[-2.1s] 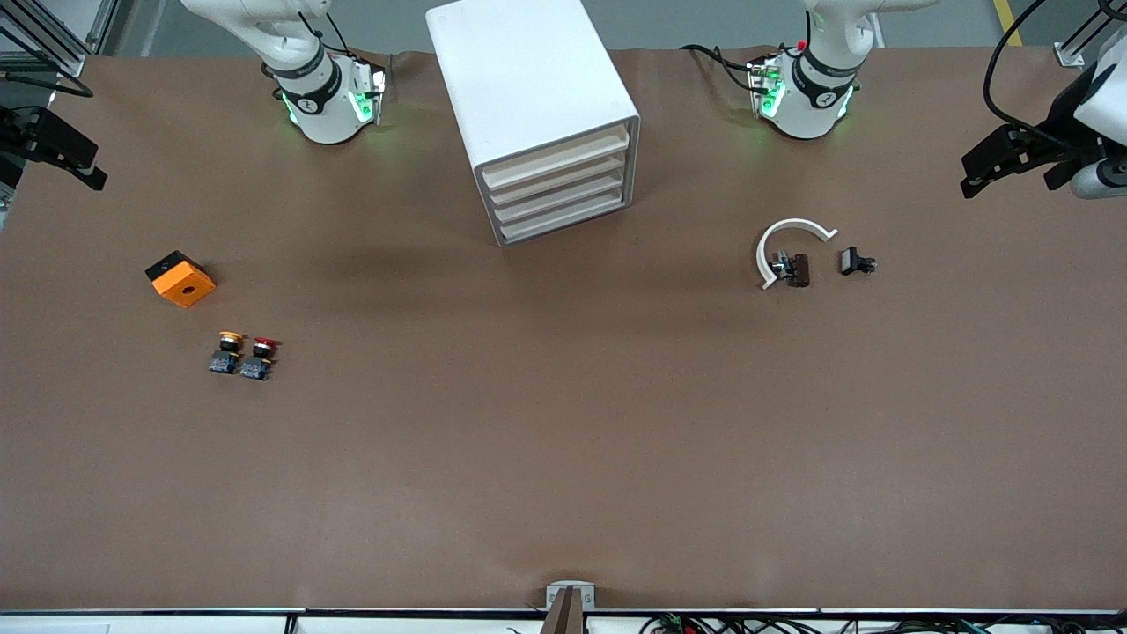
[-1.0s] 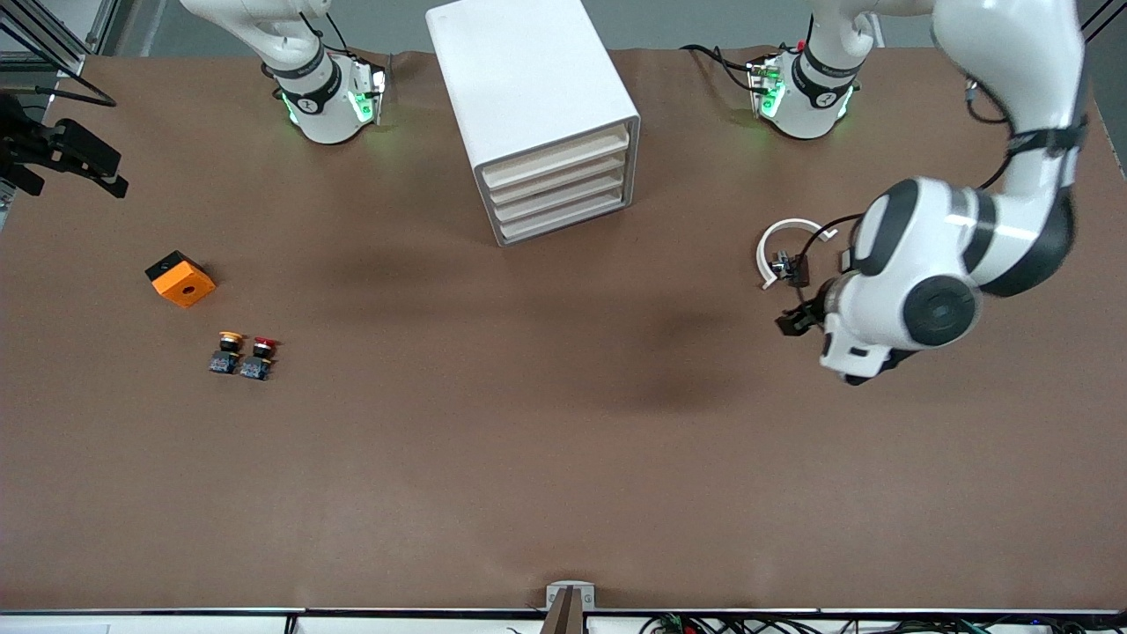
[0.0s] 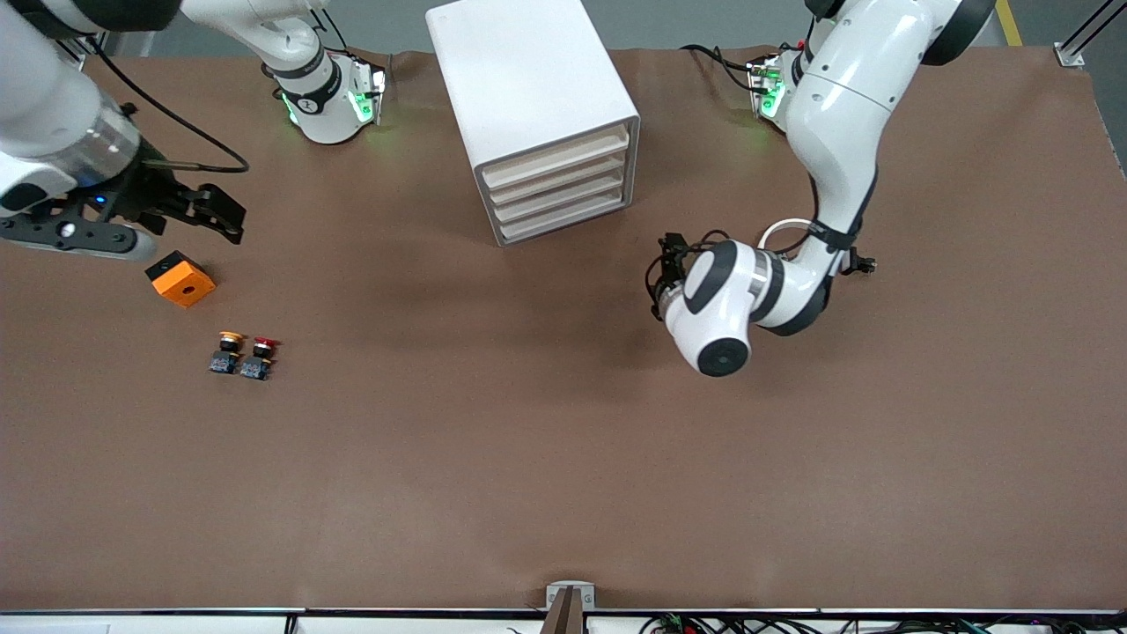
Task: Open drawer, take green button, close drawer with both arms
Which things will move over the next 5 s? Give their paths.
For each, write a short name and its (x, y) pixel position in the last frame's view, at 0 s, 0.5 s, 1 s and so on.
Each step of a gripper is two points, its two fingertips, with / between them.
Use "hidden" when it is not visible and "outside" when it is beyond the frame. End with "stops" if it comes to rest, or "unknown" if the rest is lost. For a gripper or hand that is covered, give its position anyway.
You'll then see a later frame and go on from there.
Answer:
white drawer: (541, 155) (541, 155) (541, 155) (541, 155) (541, 155) (541, 155) (541, 155) (551, 178) (560, 199) stops
robot's left gripper: (652, 283)/(660, 240) (610, 247)/(612, 206) (586, 231)/(588, 194) (575, 226)/(575, 199) (572, 219)/(571, 197) (564, 207)/(563, 192) (562, 200)/(562, 195) (574, 224)/(573, 220) (585, 256)/(585, 248) (608, 319)/(607, 282) (674, 355)/(678, 305)
robot's right gripper: (167, 228)/(238, 237) (253, 238)/(318, 264) (305, 248)/(353, 287) (371, 224)/(409, 269) (433, 195)/(465, 243) (493, 171)/(526, 219) (517, 179)/(550, 226) (515, 184)/(547, 232) (505, 201)/(537, 245) (521, 211)/(552, 252) (535, 207)/(565, 245)

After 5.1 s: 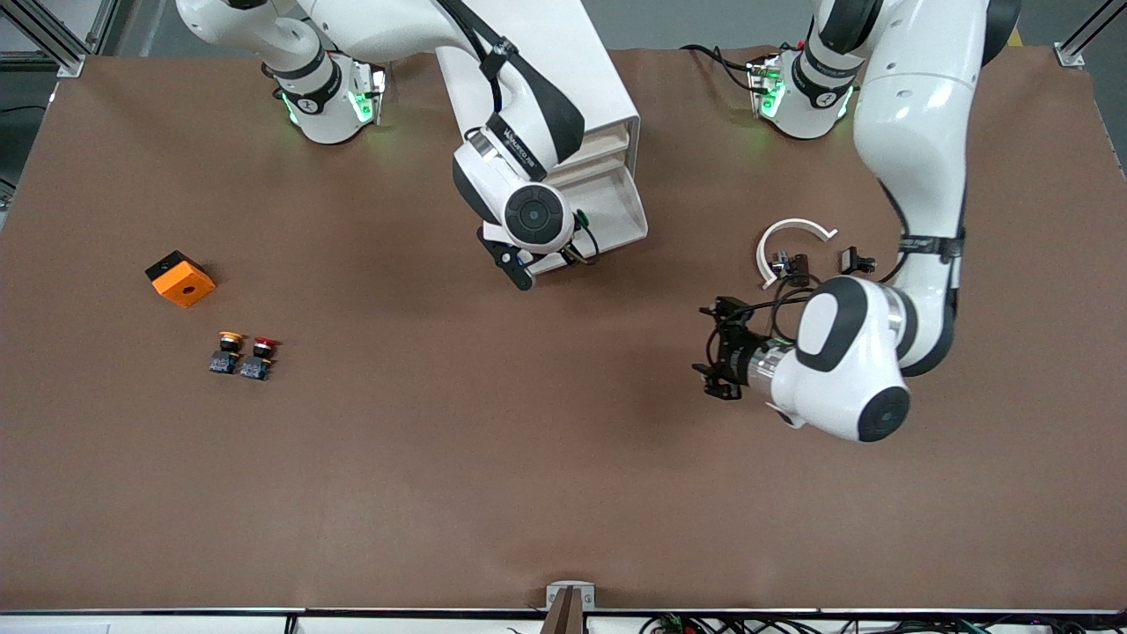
green push button: (569, 225) (569, 225) hidden hidden hidden (503, 232) (406, 259) (304, 307) (277, 336) (284, 350) (290, 356)
robot's left gripper: (697, 363)/(704, 312) (770, 376)/(800, 327) (827, 377)/(881, 346) (884, 366)/(949, 348) (913, 359)/(983, 347) (917, 345)/(988, 332) (923, 336)/(995, 324) (930, 330)/(1004, 317) (929, 315)/(1002, 302) (938, 315)/(1010, 300) (912, 332)/(981, 320)
robot's right gripper: (535, 211)/(565, 248) (538, 217)/(567, 253) (547, 223)/(564, 242) (548, 226)/(562, 241) (543, 229)/(558, 244) (486, 233)/(504, 249) (371, 263)/(396, 272) (261, 324)/(287, 326) (257, 355)/(281, 357) (258, 369)/(280, 371) (268, 367)/(290, 369)

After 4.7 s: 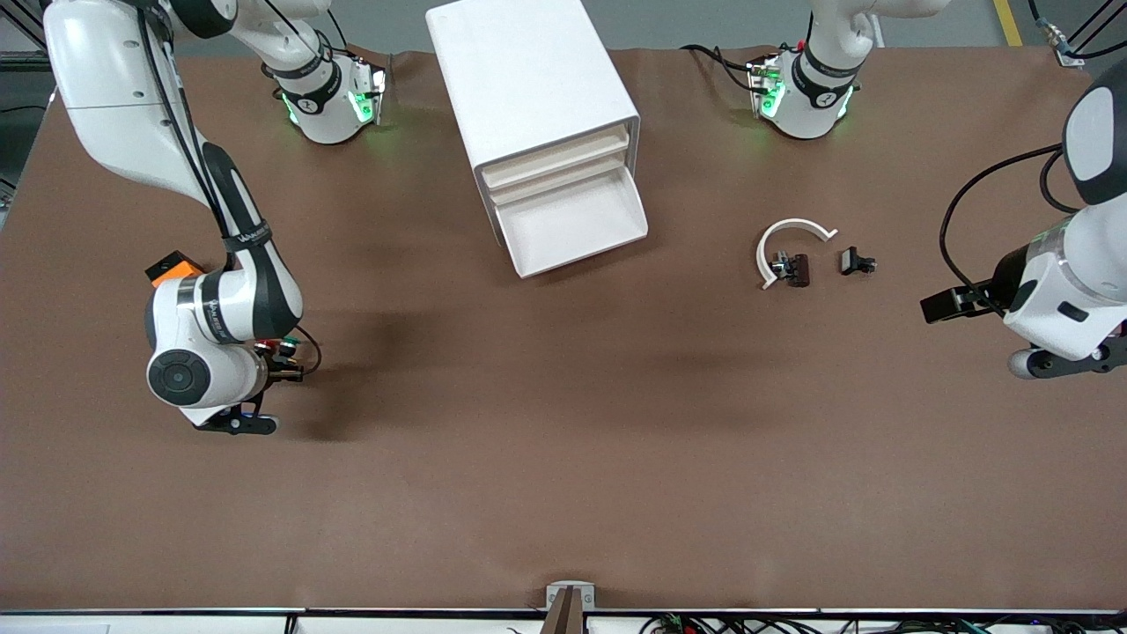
white drawer: (562, 202) (562, 202) (562, 202) (562, 202) (562, 202) (562, 202) (558, 194) (547, 170) (541, 155) stops
robot's left gripper: (930, 316)/(1001, 302) (900, 343)/(967, 332) (806, 367)/(866, 365) (701, 335)/(752, 334) (639, 301)/(689, 295) (610, 291)/(656, 282) (584, 265)/(627, 254) (557, 228)/(600, 217) (547, 214)/(588, 199) (599, 269)/(642, 245) (722, 327)/(769, 294)
robot's right gripper: (263, 368)/(285, 370) (270, 367)/(292, 369) (273, 368)/(295, 369) (262, 367)/(304, 369) (244, 352)/(296, 356) (190, 299)/(250, 305) (96, 247)/(164, 247) (62, 198)/(134, 199) (44, 185)/(119, 186) (34, 178)/(111, 180) (33, 178)/(110, 180)

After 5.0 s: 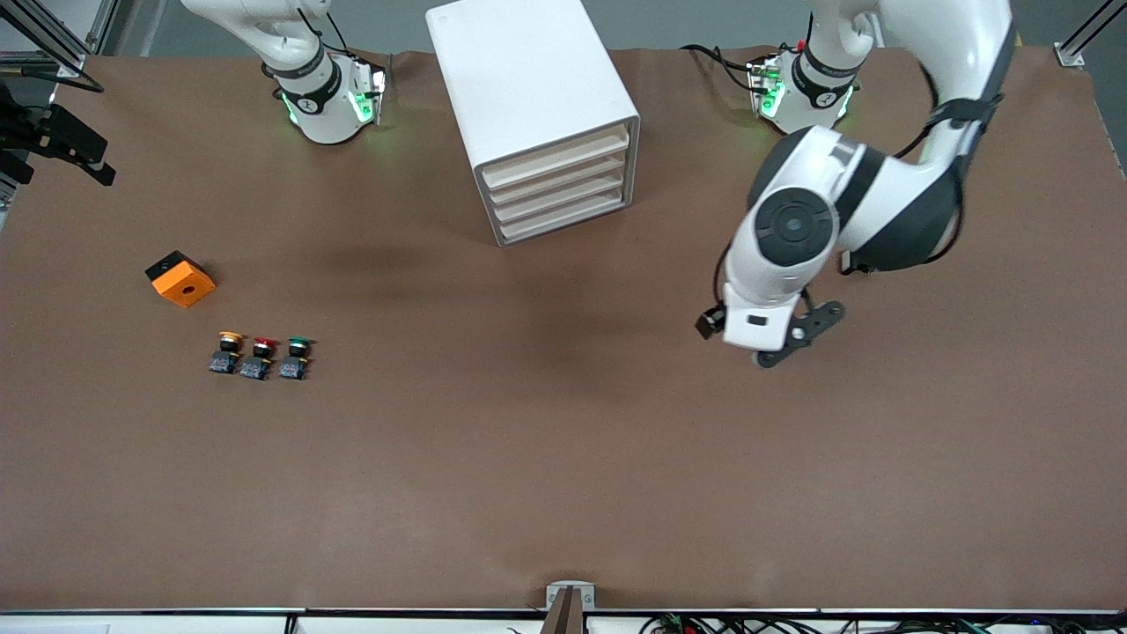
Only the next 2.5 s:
robot's left gripper: (717, 326)/(764, 294) (840, 317)/(901, 291) (963, 250)/(1038, 240) (970, 214)/(1048, 207) (958, 213)/(1034, 207) (953, 215)/(1028, 209)

